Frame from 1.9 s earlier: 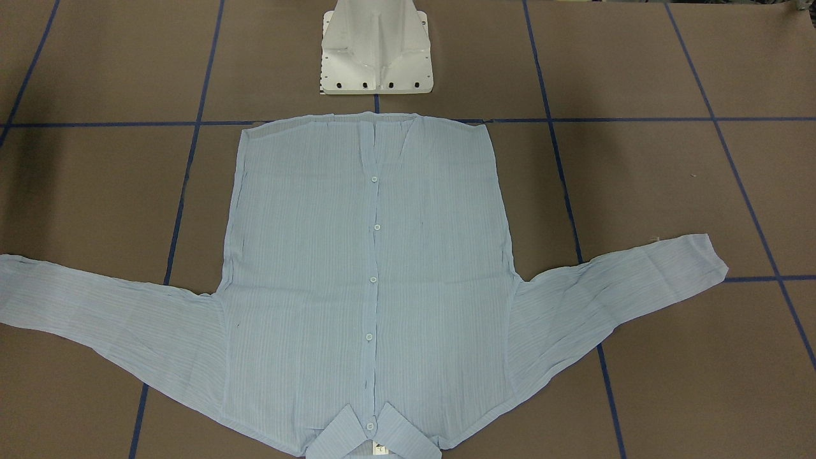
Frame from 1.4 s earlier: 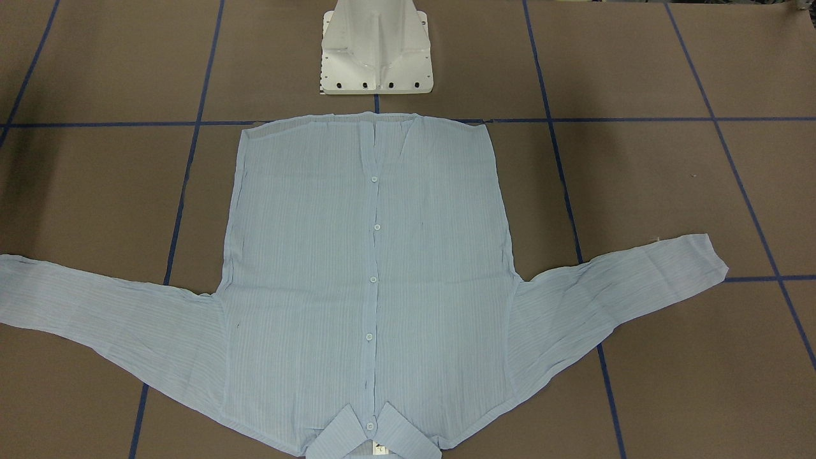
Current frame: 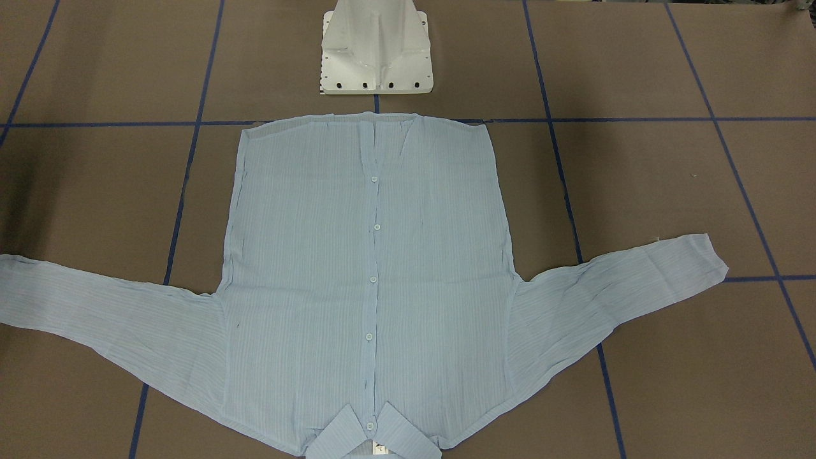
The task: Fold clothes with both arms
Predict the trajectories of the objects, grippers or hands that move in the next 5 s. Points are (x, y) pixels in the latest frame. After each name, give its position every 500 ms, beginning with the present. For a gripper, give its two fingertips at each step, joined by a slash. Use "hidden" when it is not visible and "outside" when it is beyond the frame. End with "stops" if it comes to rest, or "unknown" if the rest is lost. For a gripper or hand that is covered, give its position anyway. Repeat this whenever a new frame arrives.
light blue button-up shirt: (365, 293) (365, 293) (365, 293) (365, 293) (365, 293) (365, 293) (365, 293) (367, 293) (373, 293) (382, 292) (390, 291)
robot's left gripper: outside outside outside outside/(810, 171) stops
robot's right gripper: outside outside (4, 293)/outside outside outside outside outside outside (70, 297)/(70, 297) (203, 315)/(203, 315) (366, 337)/(366, 337)

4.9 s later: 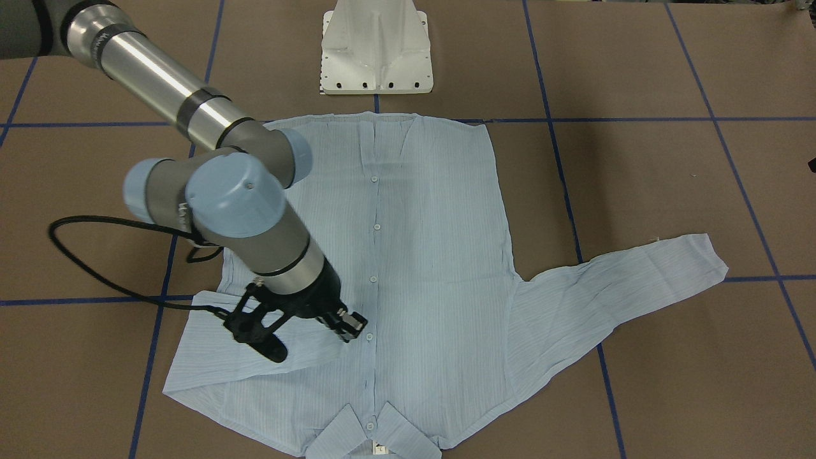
robot's left gripper: outside/(811, 170) outside/(811, 169) outside/(811, 167) outside/(808, 166) outside/(789, 197) (779, 234)/(741, 228) (743, 235)/(708, 230) (730, 239)/(695, 233) (731, 240)/(696, 234) (724, 239)/(689, 235) (710, 241)/(685, 239)
robot's right gripper: (346, 337)/(345, 337) (431, 327)/(430, 327) (452, 313)/(449, 312) (492, 304)/(456, 289) (446, 312)/(406, 292) (399, 313)/(362, 292) (389, 315)/(353, 294) (389, 314)/(353, 294) (391, 313)/(355, 293) (392, 312)/(356, 292) (382, 306)/(346, 287)

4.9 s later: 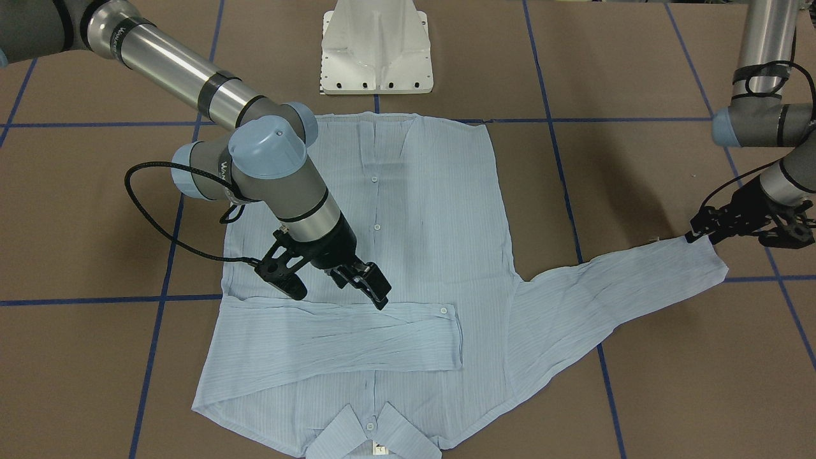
light blue button-up shirt: (394, 291) (392, 291) (385, 291) (375, 291) (369, 291) stops
robot's left gripper: (713, 241)/(685, 238) (680, 235)/(679, 235) (600, 251)/(599, 250) (445, 247)/(443, 247) (364, 244)/(363, 244) (343, 249)/(341, 249) (342, 235)/(310, 238) (348, 218)/(311, 218) (390, 198)/(357, 195) (417, 208)/(385, 203) (438, 221)/(404, 215)
robot's right gripper: (383, 306)/(347, 287) (379, 306)/(343, 287) (362, 313)/(327, 293) (303, 320)/(268, 301) (285, 317)/(250, 299) (275, 316)/(241, 298) (254, 315)/(221, 298) (257, 304)/(223, 288) (271, 228)/(239, 213) (266, 176)/(240, 158) (259, 154)/(239, 136)

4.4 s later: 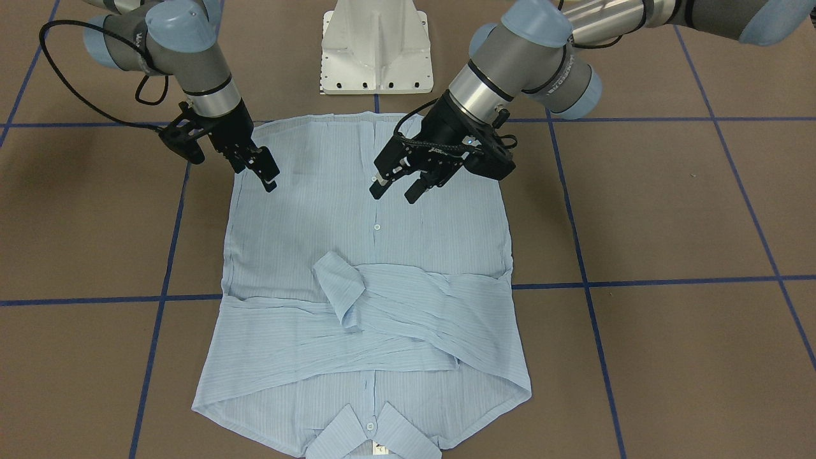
light blue button-up shirt: (366, 291) (366, 291) (366, 291) (366, 291) (366, 291) (366, 290) (365, 289) (364, 287) (357, 278) stops
robot's left gripper: (407, 202)/(375, 196) (434, 219)/(401, 213) (441, 223)/(408, 217) (443, 224)/(410, 218) (443, 223)/(410, 217) (443, 222)/(410, 216) (442, 216)/(409, 209) (472, 181)/(443, 174) (493, 148)/(466, 149) (485, 128)/(457, 133) (482, 125)/(458, 131)
robot's right gripper: (271, 189)/(242, 172) (260, 157)/(239, 139) (257, 151)/(237, 132) (252, 147)/(238, 134) (252, 143)/(242, 134) (253, 137)/(247, 132) (249, 129)/(249, 129) (239, 112)/(239, 112) (231, 96)/(231, 96) stops

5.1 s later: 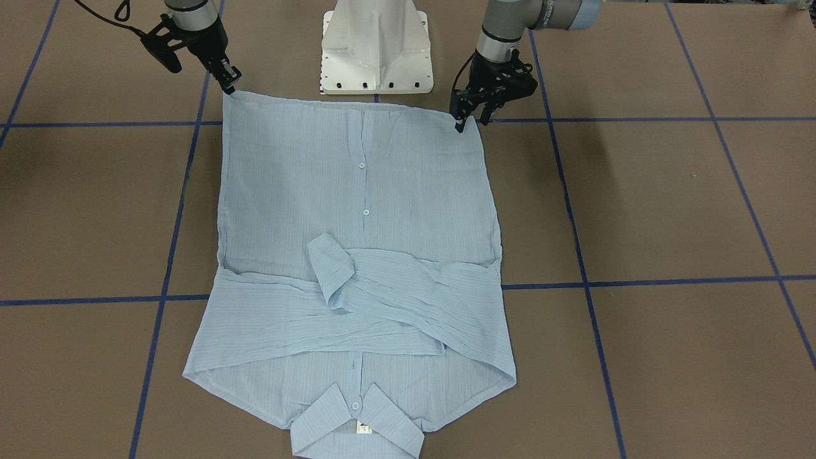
light blue button-up shirt: (354, 274) (354, 274) (354, 274) (355, 273) (355, 265) (356, 259) (356, 259) (355, 275) (355, 290) (354, 302) (354, 306)
robot's left gripper: (481, 125)/(458, 132) (477, 124)/(458, 129) (471, 120)/(458, 124) (465, 121)/(465, 121) (459, 98)/(459, 98) (454, 70)/(454, 70) (459, 81)/(459, 82) (469, 118)/(469, 118) (476, 152)/(476, 152) (484, 211)/(484, 211) (503, 250)/(503, 250)
robot's right gripper: (230, 94)/(230, 94) (230, 94)/(230, 94) (230, 95)/(230, 95) (229, 95)/(229, 95) (230, 94)/(230, 94) (233, 89)/(233, 89) (220, 106)/(220, 106) (196, 125)/(196, 125) (195, 168)/(195, 168) (185, 228)/(185, 228) (168, 267)/(168, 267)

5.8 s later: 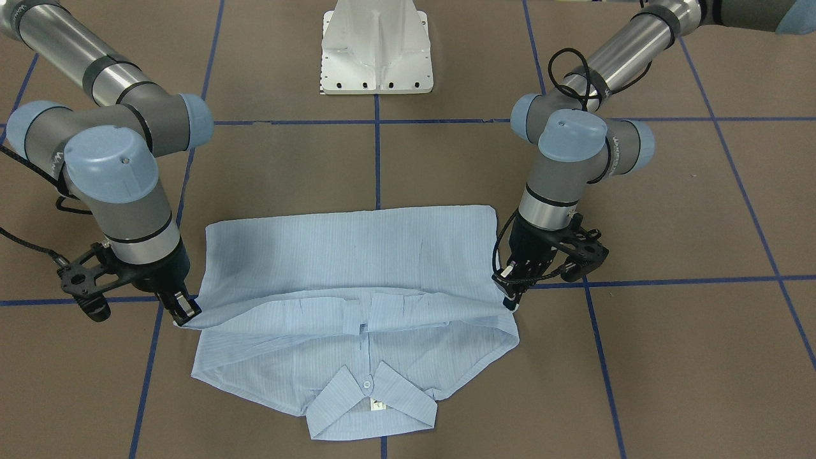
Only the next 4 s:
robot's left gripper: (509, 307)/(509, 307) (508, 319)/(508, 320) (511, 325)/(510, 325) (513, 328)/(511, 329) (532, 329)/(511, 340) (539, 323)/(503, 336) (544, 323)/(508, 336) stops
robot's right gripper: (184, 322)/(184, 322) (185, 342)/(185, 342) (189, 344)/(189, 344) (192, 347)/(192, 347) (218, 353)/(193, 328) (219, 282)/(191, 257) (224, 262)/(207, 235) (233, 254)/(219, 228) (226, 250)/(213, 226)

